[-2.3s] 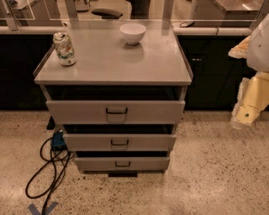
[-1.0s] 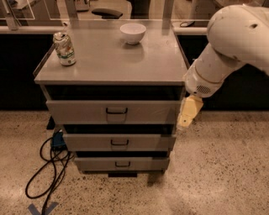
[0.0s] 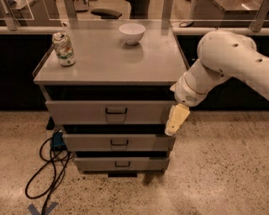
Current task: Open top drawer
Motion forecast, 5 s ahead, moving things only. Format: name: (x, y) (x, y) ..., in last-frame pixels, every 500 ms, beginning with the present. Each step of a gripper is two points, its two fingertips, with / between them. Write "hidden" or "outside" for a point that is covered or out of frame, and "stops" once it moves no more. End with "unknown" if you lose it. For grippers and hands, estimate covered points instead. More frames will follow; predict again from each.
robot gripper with yellow fingers: (171, 89)/(168, 134) (147, 96)/(147, 140) (134, 98)/(134, 143) (140, 95)/(137, 138) (146, 91)/(139, 134) (151, 89)/(142, 130) (148, 93)/(140, 135) (144, 97)/(137, 140) (145, 97)/(138, 140) (144, 98)/(137, 132) (144, 99)/(137, 122)

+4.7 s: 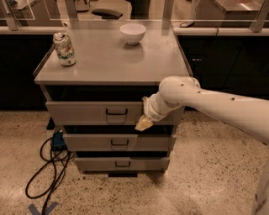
grey drawer with black handle: (116, 106) (116, 107) (116, 108) (116, 112) (115, 116) (115, 121) (114, 127) (115, 127) (115, 132) (114, 133) (113, 136)
robot gripper with yellow fingers: (144, 99)/(137, 129) (144, 100)/(138, 121) (143, 102)/(139, 117) (141, 106)/(139, 118) (141, 112)/(139, 123) (141, 119)/(139, 130) (143, 127)/(141, 138) (144, 128)/(142, 139) (146, 134)/(144, 146) (146, 136)/(144, 148) (147, 140)/(144, 152)

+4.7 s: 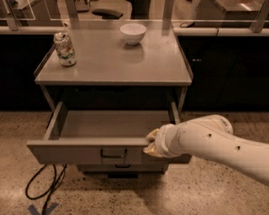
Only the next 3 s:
robot gripper with yellow fingers: (146, 138)/(144, 150) (147, 141)/(144, 153) (149, 142)/(145, 156) (150, 143)/(146, 158) (149, 144)/(146, 159) (150, 144)/(145, 161) (156, 139)/(144, 168)

